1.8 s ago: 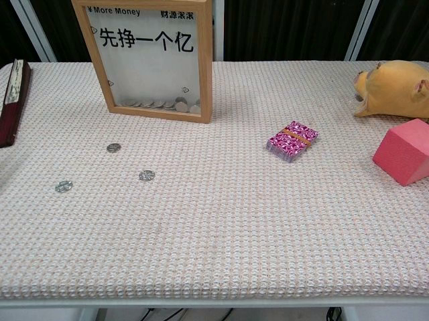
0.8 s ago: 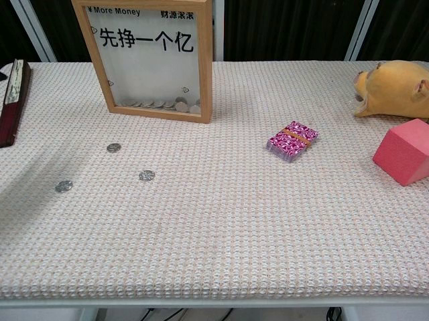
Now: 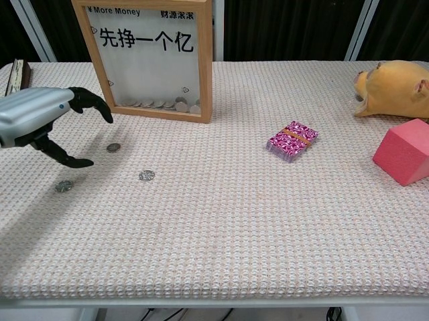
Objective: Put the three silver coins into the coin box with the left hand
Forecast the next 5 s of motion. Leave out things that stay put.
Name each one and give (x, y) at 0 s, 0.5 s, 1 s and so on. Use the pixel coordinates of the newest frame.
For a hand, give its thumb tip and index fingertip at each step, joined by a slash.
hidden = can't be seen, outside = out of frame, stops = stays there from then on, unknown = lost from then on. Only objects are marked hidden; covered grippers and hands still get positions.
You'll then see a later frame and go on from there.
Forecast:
silver coin: (114, 148) (114, 148) (114, 148) (114, 148) (114, 147) (113, 147) (113, 147) (112, 147) (111, 146) (109, 140) (38, 62)
left robot hand: (94, 163)/(112, 122) (103, 163)/(118, 133) (108, 160)/(119, 140) (109, 159)/(118, 143) (111, 158)/(118, 144) (112, 156)/(118, 146) (113, 153)/(116, 145) (115, 150)/(114, 143) (114, 147)/(110, 142) (112, 141)/(109, 138) (38, 64)/(34, 60)

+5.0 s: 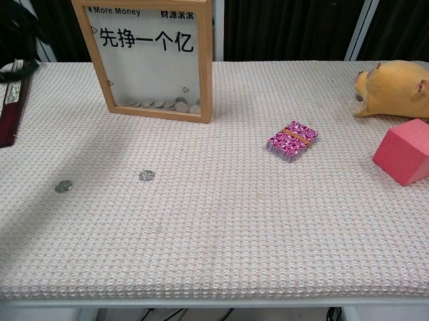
silver coin: (38, 62) hidden hidden hidden hidden (145, 17) (146, 100) stops
left robot hand: (38, 64)/(34, 60) outside outside outside outside outside outside outside (30, 107)/(42, 87) (63, 189)/(72, 165) (58, 205)/(72, 178)

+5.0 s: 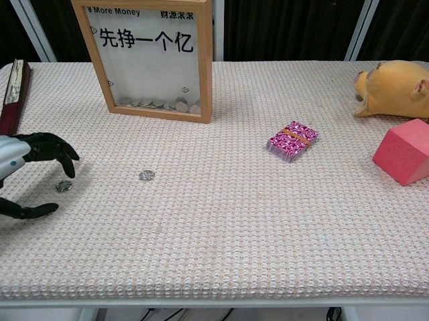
silver coin: (64, 187) (64, 187) (64, 187) (64, 187) (64, 187) (64, 186) (64, 185) (64, 185) (65, 180) (57, 158) (31, 101)
left robot hand: (58, 205)/(72, 178) (55, 201)/(65, 180) (55, 198)/(65, 182) (56, 195)/(66, 185) (58, 193)/(69, 185) (62, 189)/(70, 185) (64, 189)/(71, 178) (65, 188)/(67, 177) (65, 182)/(66, 175) (55, 158)/(56, 155) (27, 102)/(27, 98)

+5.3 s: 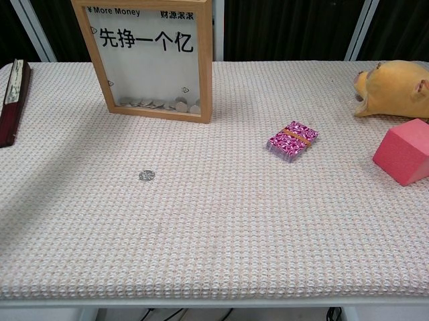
left robot hand: outside outside outside outside outside outside outside (76, 133)/(89, 103) (113, 180)/(127, 152) (131, 190)/(144, 166) (135, 187)/(146, 168)

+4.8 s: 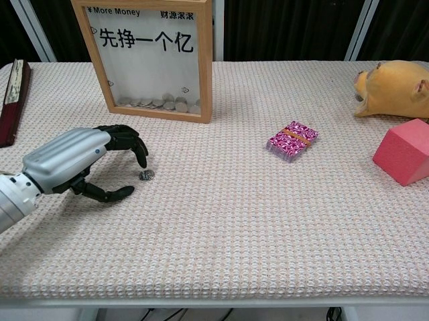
silver coin: (147, 175) (147, 175) (147, 175) (146, 175) (146, 175) (147, 174) (148, 173) (150, 172) (150, 170) (147, 157) (71, 70)
left robot hand: (134, 188)/(145, 168) (137, 187)/(148, 169) (141, 186)/(151, 171) (142, 183)/(151, 174) (141, 180)/(151, 176) (141, 177)/(152, 175) (145, 174)/(154, 172) (147, 174)/(151, 169) (148, 169)/(149, 166) (145, 156)/(146, 153) (65, 70)/(63, 65)

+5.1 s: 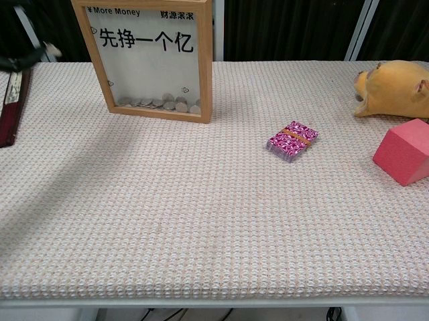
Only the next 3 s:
silver coin: (52, 49) hidden hidden hidden hidden (166, 104) (166, 104)
robot's left hand: (51, 33) outside outside outside outside outside outside

